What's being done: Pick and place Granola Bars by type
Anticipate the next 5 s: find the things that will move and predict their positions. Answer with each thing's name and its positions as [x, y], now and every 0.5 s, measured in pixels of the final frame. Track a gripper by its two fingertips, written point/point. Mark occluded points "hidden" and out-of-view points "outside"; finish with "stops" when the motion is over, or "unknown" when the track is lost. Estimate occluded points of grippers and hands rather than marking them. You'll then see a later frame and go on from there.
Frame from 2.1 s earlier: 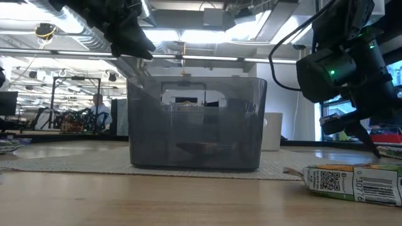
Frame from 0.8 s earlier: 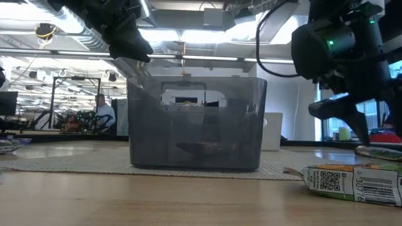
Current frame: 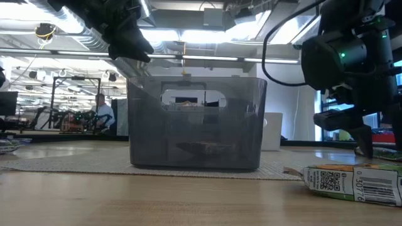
green and orange granola bar: [383, 154] [383, 154] [377, 154] [359, 154] [356, 154] [348, 142] [310, 101] [243, 72] [210, 74] [203, 96] [196, 119]
robot's right gripper: [375, 160]/outside [370, 158]/[401, 150] [362, 162]/[384, 158] [344, 159]/[360, 158] [342, 159]/[357, 157] [340, 152]/[353, 149] [296, 109]/[304, 110] [211, 53]/[222, 65] [199, 85]/[209, 94] [201, 111]/[212, 119] [197, 109]/[212, 119]

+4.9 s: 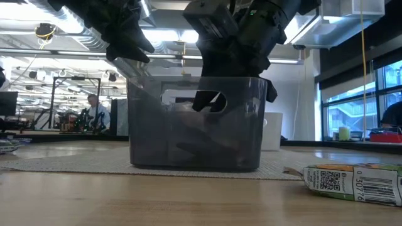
green and orange granola bar: [198, 113] [194, 137] [193, 142] stops
blue and red granola bar: hidden hidden hidden hidden hidden hidden hidden hidden [384, 159] [391, 158] [394, 158]
robot's right gripper: [198, 109]/[211, 119] [210, 57]/[221, 76] [366, 38]/[374, 53] outside outside outside outside [396, 116]/outside [381, 121]/[388, 133] outside outside

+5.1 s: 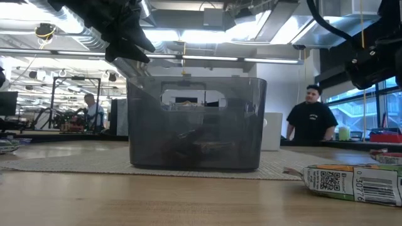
blue and red granola bar: [394, 158] [394, 151] [394, 150] [373, 106] [294, 11] hidden hidden hidden hidden hidden hidden
robot's left gripper: [149, 62]/[154, 52] [149, 62]/[153, 52] [149, 62]/[153, 52] [150, 60]/[154, 49] [195, 3]/outside outside outside outside outside outside outside
robot's right gripper: outside outside outside outside [265, 1]/[268, 10] outside outside outside outside outside outside

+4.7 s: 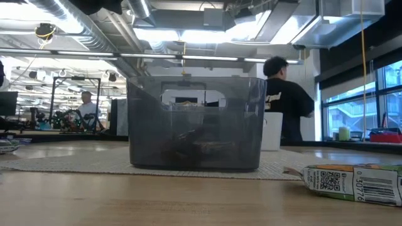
blue and red granola bar: hidden [182, 68] [181, 86] [179, 109] [180, 109] hidden hidden hidden hidden hidden hidden
robot's left gripper: outside [204, 35]/[204, 29] [168, 100]/[170, 98] [165, 124]/[168, 122] [169, 121]/[171, 119] [169, 118]/[174, 113] [172, 74]/[177, 66] [172, 54]/[176, 43] [172, 49]/[174, 37] stops
robot's right gripper: outside outside outside/[268, 11] outside/[272, 13] outside/[303, 9] [351, 23]/[334, 55] outside/[367, 91] outside/[374, 140] outside/[375, 172] outside/[361, 169] outside/[370, 191]

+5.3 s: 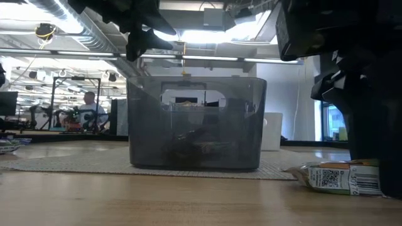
green and orange granola bar: [193, 142] [193, 142] [193, 142] [193, 142] [193, 142] [193, 142] [193, 142] [193, 142] [170, 152] stops
green granola bar with barcode: [358, 178] [364, 126] [295, 19] [229, 56] [201, 90] [201, 105] [201, 107] [200, 110] [204, 136] stops
robot's left gripper: [172, 48]/[174, 36] [167, 48]/[169, 35] [163, 45]/[164, 30] [160, 48]/[162, 34] [160, 52]/[162, 38] [161, 52]/[162, 39] [162, 57]/[163, 39] [163, 59]/[163, 38] [163, 59]/[163, 38] [157, 68]/[161, 50] [112, 74]/[129, 67]
robot's right gripper: outside/[376, 192] outside/[386, 138] [287, 27]/[282, 41] [200, 48]/[206, 58] [200, 105]/[207, 111] [201, 111]/[208, 116] [200, 113]/[207, 118] [199, 114]/[205, 118] [197, 89]/[207, 100] [261, 55]/[260, 66] [289, 51]/[286, 62]

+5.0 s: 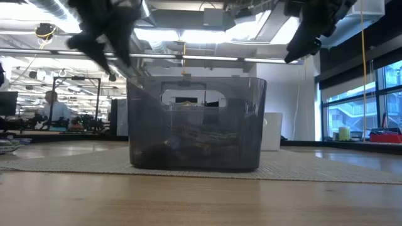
purple and green granola bar: [8, 146] [8, 146] [8, 146] [8, 146] [7, 146] [6, 146] [6, 147] [8, 147] [67, 100] [127, 54] [187, 8]
robot's left gripper: [112, 74]/[129, 67] [45, 99]/[72, 104] outside/[34, 118] outside/[10, 147] outside/[10, 155] outside/[10, 155] outside/[2, 155] outside [58, 120]/[73, 116] [152, 24]/[157, 13] outside
robot's right gripper: [289, 51]/[286, 62] [294, 62]/[290, 70] [287, 55]/[283, 64] [286, 54]/[282, 63] [286, 54]/[282, 63] [286, 54]/[282, 63] [286, 54]/[282, 63] [285, 54]/[282, 63] [282, 28]/[274, 44] outside/[249, 2] outside/[215, 7]

